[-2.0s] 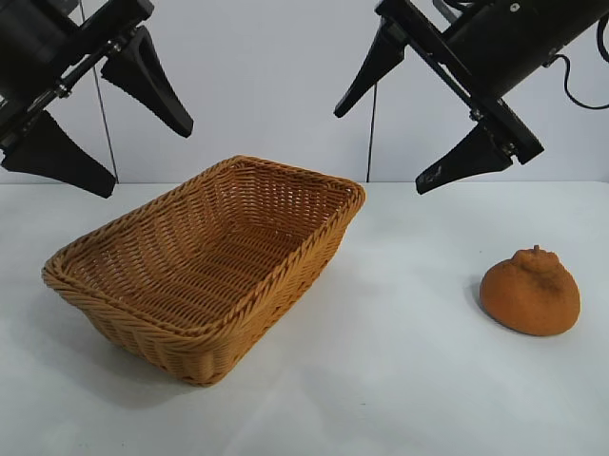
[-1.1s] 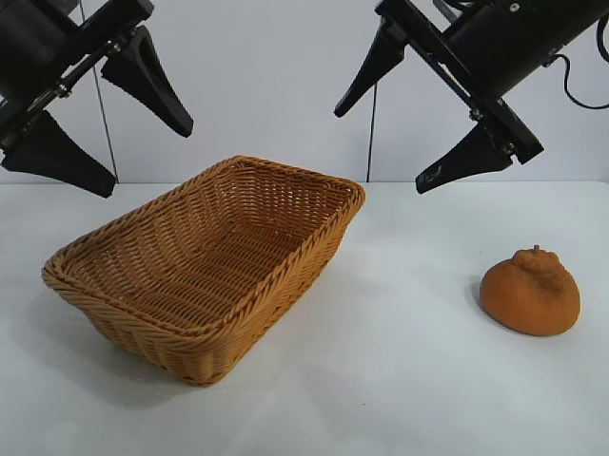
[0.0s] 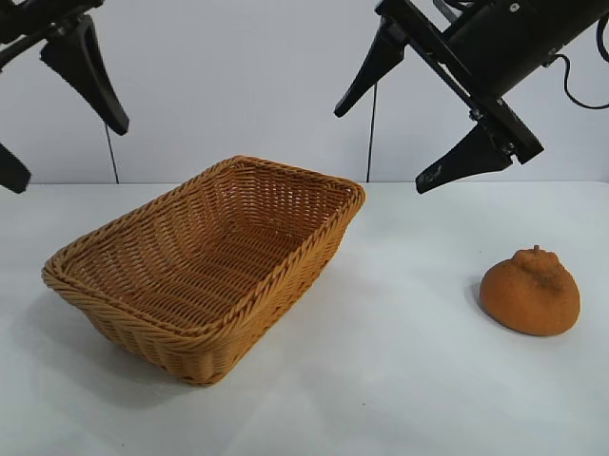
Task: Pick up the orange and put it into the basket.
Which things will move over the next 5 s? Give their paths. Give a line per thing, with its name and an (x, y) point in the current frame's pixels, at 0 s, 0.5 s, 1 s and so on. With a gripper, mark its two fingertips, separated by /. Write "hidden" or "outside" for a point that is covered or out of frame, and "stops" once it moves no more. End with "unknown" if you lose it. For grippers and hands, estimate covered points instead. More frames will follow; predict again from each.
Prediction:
brown wicker basket: (204, 266) (204, 266) (204, 266) (204, 266) (205, 267) (206, 269) (221, 255) (238, 237) (248, 229) (284, 262) (282, 281)
robot's left gripper: (40, 178)/(106, 144) outside/(53, 193) (54, 277)/(122, 226) (80, 330)/(139, 282) (113, 371)/(163, 325) (105, 358)/(116, 349) (133, 295)/(142, 288) (108, 242)/(117, 237) (118, 230)/(127, 228) (159, 258)/(167, 255) (162, 281)/(172, 279)

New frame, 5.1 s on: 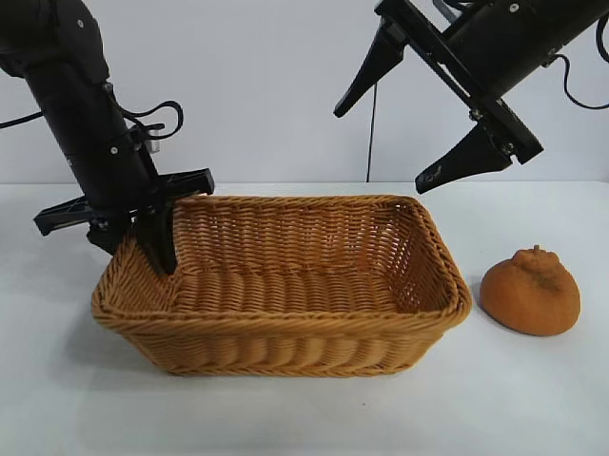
robot's left gripper: (156, 283)/(174, 279) (137, 269)/(188, 258) (46, 190)/(100, 188) outside/(41, 175) outside outside stops
robot's right gripper: (352, 139)/(402, 184) (352, 139)/(402, 184) (353, 139)/(403, 185) (356, 143)/(406, 187) (356, 144)/(406, 188) (355, 145)/(406, 189) (355, 145)/(406, 189) (358, 151)/(410, 194) (423, 153)/(485, 175) (527, 165)/(595, 176) (496, 270)/(559, 281)

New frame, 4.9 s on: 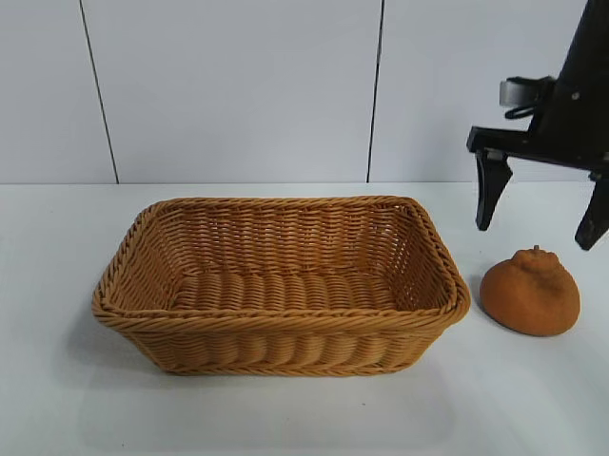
soft orange with knobbed top: (529, 293) (535, 282) (541, 272) (548, 183) (453, 120) (305, 143) (257, 240) (255, 269) (254, 289) stops
robot's right gripper: (500, 241)/(565, 253) (497, 296)/(559, 306) (544, 300)/(548, 300) (560, 183)/(564, 184) (472, 119)/(476, 120) (290, 118)/(294, 119) (262, 267)/(266, 267) (252, 290)/(291, 292) (280, 217)/(337, 212) (337, 136)/(392, 130) (503, 122)/(560, 120)

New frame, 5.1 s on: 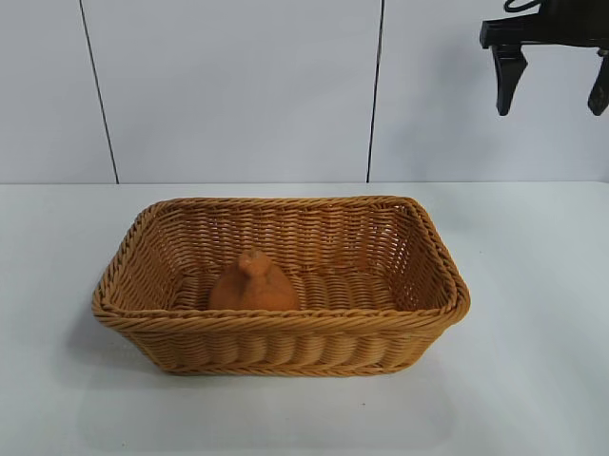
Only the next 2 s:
robot's right gripper: (519, 121)/(576, 120) (550, 169)/outside outside outside outside

